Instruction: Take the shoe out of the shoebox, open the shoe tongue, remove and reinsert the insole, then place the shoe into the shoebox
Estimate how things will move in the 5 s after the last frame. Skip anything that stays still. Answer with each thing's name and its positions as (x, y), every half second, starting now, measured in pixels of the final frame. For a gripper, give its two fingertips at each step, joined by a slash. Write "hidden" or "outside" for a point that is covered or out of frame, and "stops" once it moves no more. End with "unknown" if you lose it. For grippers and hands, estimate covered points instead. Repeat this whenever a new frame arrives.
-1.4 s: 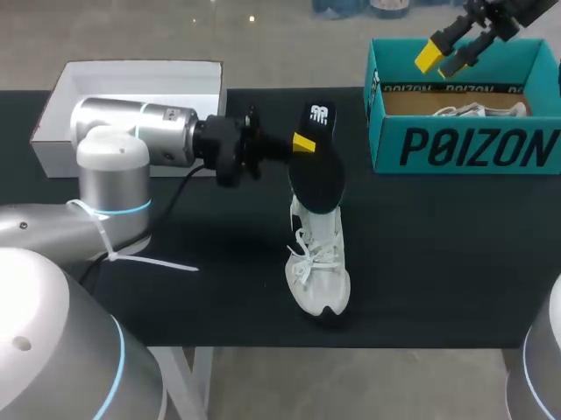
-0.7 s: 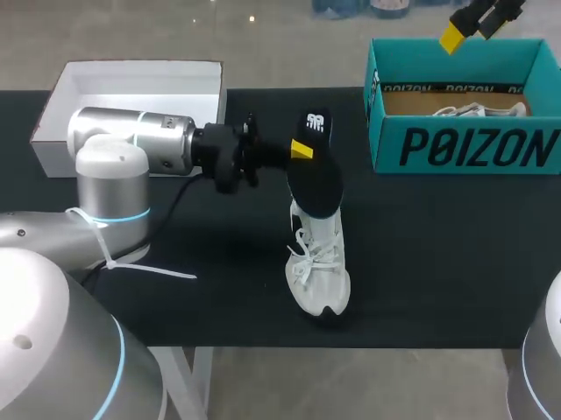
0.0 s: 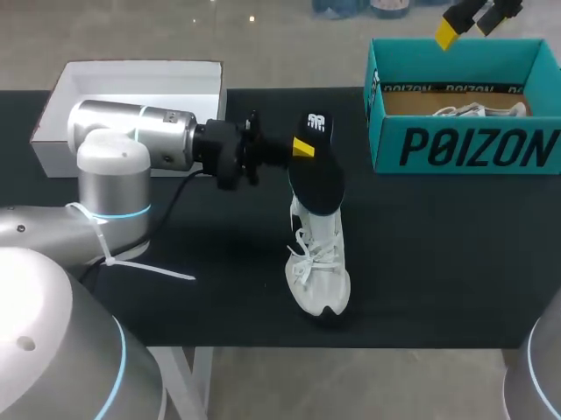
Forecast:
black and blue insole: (316, 165) (316, 160) (316, 155) (316, 150) (314, 142) (312, 134) (311, 127) (309, 122) stops
robot's left gripper: (313, 156)/(313, 158) (313, 155)/(313, 157) (316, 156)/(316, 158) (312, 154)/(312, 156) (311, 151)/(311, 153) (305, 134)/(305, 135) (308, 131)/(308, 130) (307, 121)/(307, 120) (305, 116)/(305, 115) stops
robot's right gripper: (440, 46)/(477, 34) (440, 46)/(477, 34) (440, 46)/(477, 34) (440, 46)/(477, 33) (440, 46)/(477, 33) (440, 46)/(477, 34) (440, 46)/(477, 34) (439, 46)/(477, 34) (439, 46)/(477, 33) (437, 51)/(473, 36) (398, 55)/(441, 38)

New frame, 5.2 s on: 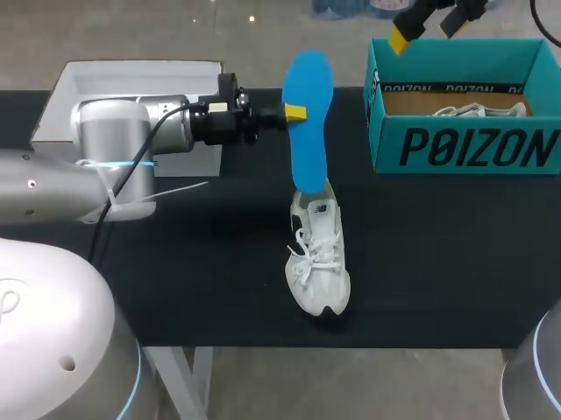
black and blue insole: (308, 120) (309, 117) (311, 115) (313, 126) (313, 125) (315, 123) (320, 129) (325, 139) (324, 144) (325, 157) (326, 172)
robot's left gripper: (305, 116)/(305, 115) (305, 116)/(305, 115) (308, 113)/(308, 112) (308, 132)/(308, 133) (308, 133)/(308, 134) (308, 133)/(308, 134) (320, 137)/(320, 138) (318, 145)/(318, 148) (318, 148)/(318, 151) (327, 148)/(327, 150) (327, 181)/(326, 183)

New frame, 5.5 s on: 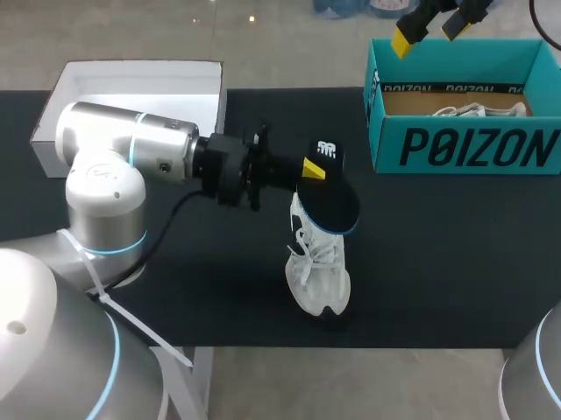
black and blue insole: (327, 186) (320, 177) (313, 168) (316, 144) stops
robot's left gripper: (324, 180)/(323, 182) (327, 168)/(326, 170) (311, 166)/(311, 167) (313, 145)/(312, 145) stops
robot's right gripper: (397, 53)/(442, 38) (397, 53)/(442, 38) (397, 53)/(442, 38) (397, 53)/(442, 38) (397, 53)/(442, 38) (407, 70)/(442, 67) (401, 113)/(417, 124) (380, 136)/(386, 147) (357, 148)/(365, 154) (333, 149)/(343, 153) (320, 148)/(325, 151)

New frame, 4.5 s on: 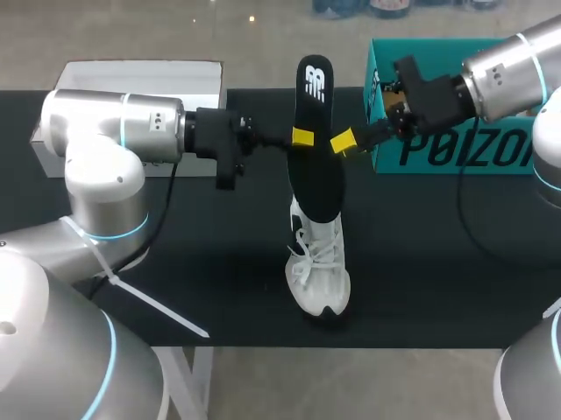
robot's left gripper: (312, 141)/(312, 142) (312, 141)/(312, 142) (312, 141)/(311, 141) (313, 141)/(311, 145) (283, 137)/(271, 168) (255, 153)/(244, 189) (256, 155)/(245, 190) (256, 154)/(245, 190) (233, 154)/(213, 200) (206, 180)/(180, 230) (163, 182)/(142, 233)
robot's right gripper: (333, 149)/(343, 153) (320, 148)/(325, 151) (319, 148)/(320, 149) stops

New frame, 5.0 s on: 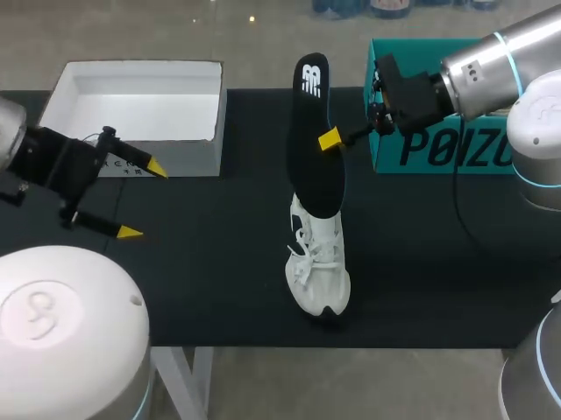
black and blue insole: (315, 138) (316, 139) (315, 134) (312, 113) (318, 115) (320, 132) (319, 148) (316, 169) (316, 183) (318, 188) (318, 188)
robot's left gripper: (163, 182)/(142, 233) (164, 165)/(141, 212) stops
robot's right gripper: (320, 146)/(321, 146) (320, 146)/(321, 146) (322, 144)/(322, 144) (316, 125)/(317, 125) (324, 125)/(325, 125) (325, 140)/(326, 140) (327, 156)/(328, 156) (323, 177)/(323, 177) (321, 199)/(322, 199) (317, 187)/(326, 187) (318, 172)/(327, 171)

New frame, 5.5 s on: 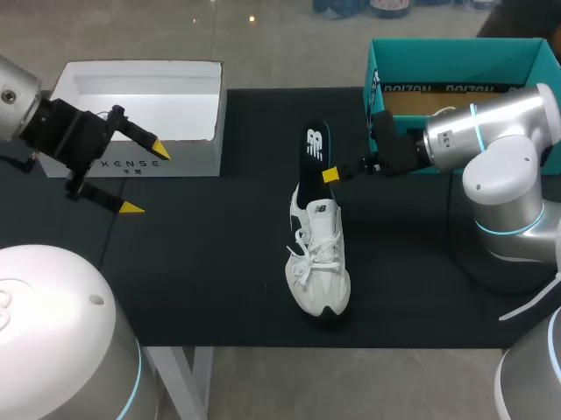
black and blue insole: (316, 186) (316, 204) (319, 221) (318, 224) (317, 233) (317, 242) (319, 244) (322, 243) stops
robot's right gripper: (324, 179)/(325, 179) (324, 200)/(325, 200) (324, 211)/(327, 211) (320, 184)/(326, 183) (322, 186)/(322, 186) (319, 213)/(319, 213) (312, 200)/(321, 200) (312, 187)/(329, 185) (315, 185)/(333, 184) stops

